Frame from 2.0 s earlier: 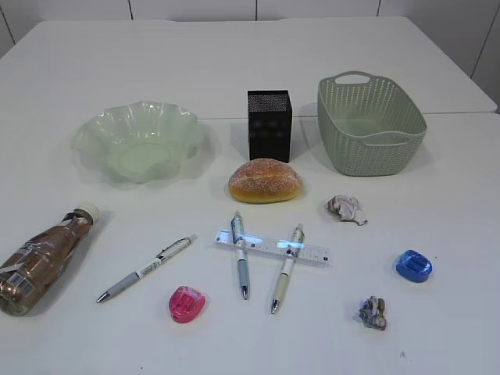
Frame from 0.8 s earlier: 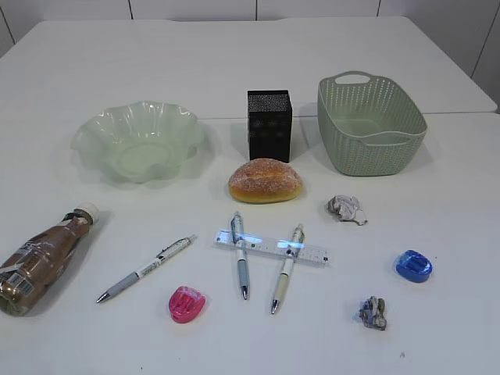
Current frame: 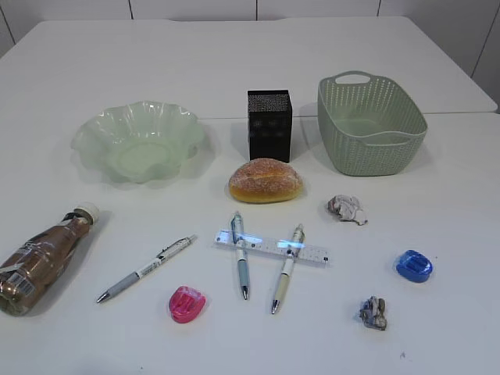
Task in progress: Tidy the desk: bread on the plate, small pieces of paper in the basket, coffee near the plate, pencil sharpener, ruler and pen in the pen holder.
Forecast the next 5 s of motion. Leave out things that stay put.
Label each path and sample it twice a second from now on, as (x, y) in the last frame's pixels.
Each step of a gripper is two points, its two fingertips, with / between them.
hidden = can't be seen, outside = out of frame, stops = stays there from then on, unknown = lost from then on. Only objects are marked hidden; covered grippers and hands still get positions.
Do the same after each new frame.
robot's left gripper: outside outside outside outside (67, 86)/(100, 109) (123, 94)/(152, 113) (170, 128)/(197, 145) (229, 140)/(255, 159) (249, 141)/(274, 160) (253, 147)/(279, 166) (259, 142)/(286, 160)

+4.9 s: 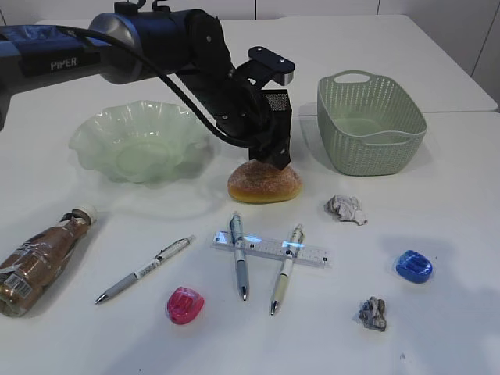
sugared bread roll: (265, 181) (265, 181) (264, 182) (261, 187) (257, 195) (253, 202) (252, 202) (251, 198) (238, 177) (202, 148) (170, 126)
white pen with blue grip: (241, 255) (241, 255) (241, 255) (240, 259) (240, 264) (239, 269) stops
robot's left gripper: (258, 142)/(284, 160) (262, 159)/(288, 175) (259, 163)/(283, 180) (256, 177)/(276, 191) (253, 181)/(276, 197) (243, 190)/(269, 208) (245, 192)/(263, 205) (247, 189)/(259, 199) (241, 174)/(254, 183) (207, 142)/(223, 147) (157, 116)/(174, 120)

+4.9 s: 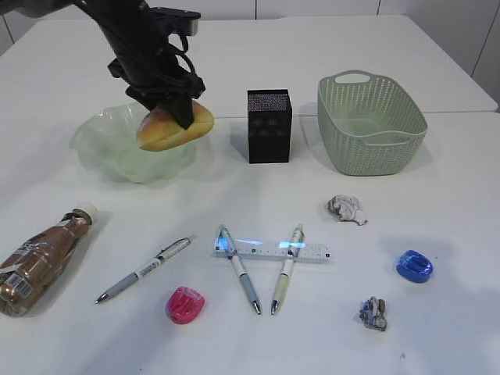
sugared bread roll: (175, 127) (155, 124) (143, 130) (136, 137) (137, 141) (139, 144) stops
robot's left gripper: (170, 118)/(187, 123) (139, 105)/(156, 109) (137, 118)/(154, 121) (125, 128)/(142, 130) (130, 134)/(158, 136) (126, 136)/(158, 136) (121, 133)/(155, 134) (123, 123)/(156, 123) (104, 96)/(139, 96) (64, 45)/(102, 47) (17, 33)/(62, 36)

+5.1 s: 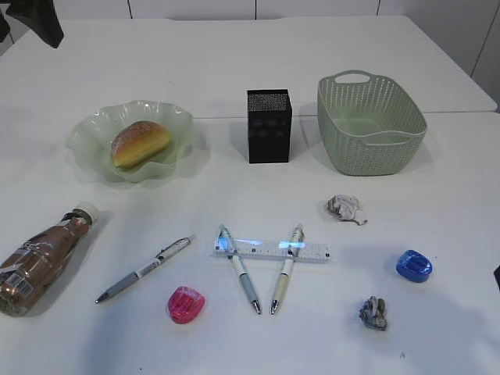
robot's left gripper: (8, 34)/(54, 38) outside outside outside outside outside outside outside outside outside outside
robot's right gripper: outside (419, 314)/(467, 302) (365, 307)/(408, 296) (357, 311)/(399, 300) (355, 301)/(395, 289) (357, 319)/(396, 307) (356, 321)/(395, 309) (355, 321)/(395, 309) (356, 325)/(395, 313) (359, 324)/(391, 314) (369, 321)/(382, 317)

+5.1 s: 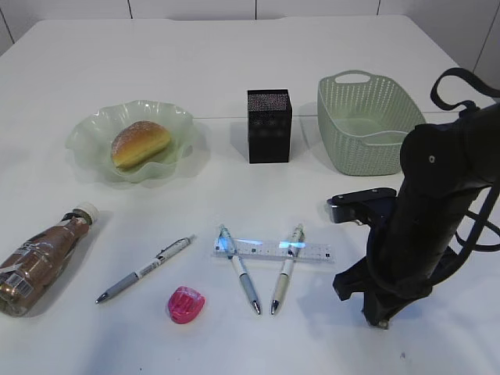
crumpled grey paper: (377, 315) (386, 329) (366, 267) (358, 146) (377, 87) (380, 82) (376, 92) (379, 100) hidden hidden hidden
robot's right gripper: (369, 321)/(381, 317) (385, 335)/(388, 334) (366, 272)/(368, 272) (354, 143)/(357, 143) (376, 73)/(378, 73) (377, 74)/(379, 74) (382, 94)/(384, 94) (366, 102)/(393, 99) (367, 114)/(404, 110) (371, 94)/(411, 92) (358, 94)/(399, 96)

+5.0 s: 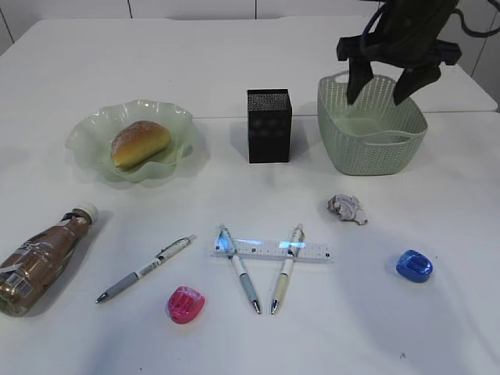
crumpled white paper: (347, 209) (347, 209) (347, 209) (347, 209) (347, 209) (347, 209) (348, 211) (345, 212) (342, 212) (334, 201) (326, 175)
robot's right gripper: (355, 97)/(396, 98) (320, 136)/(359, 132) (330, 174)/(369, 167) (333, 201)/(370, 192) (334, 209)/(369, 200) (336, 209)/(365, 201) (337, 214)/(356, 209) (335, 219)/(344, 216) (337, 218)/(339, 218) (330, 212)/(331, 212) (325, 186)/(327, 186)

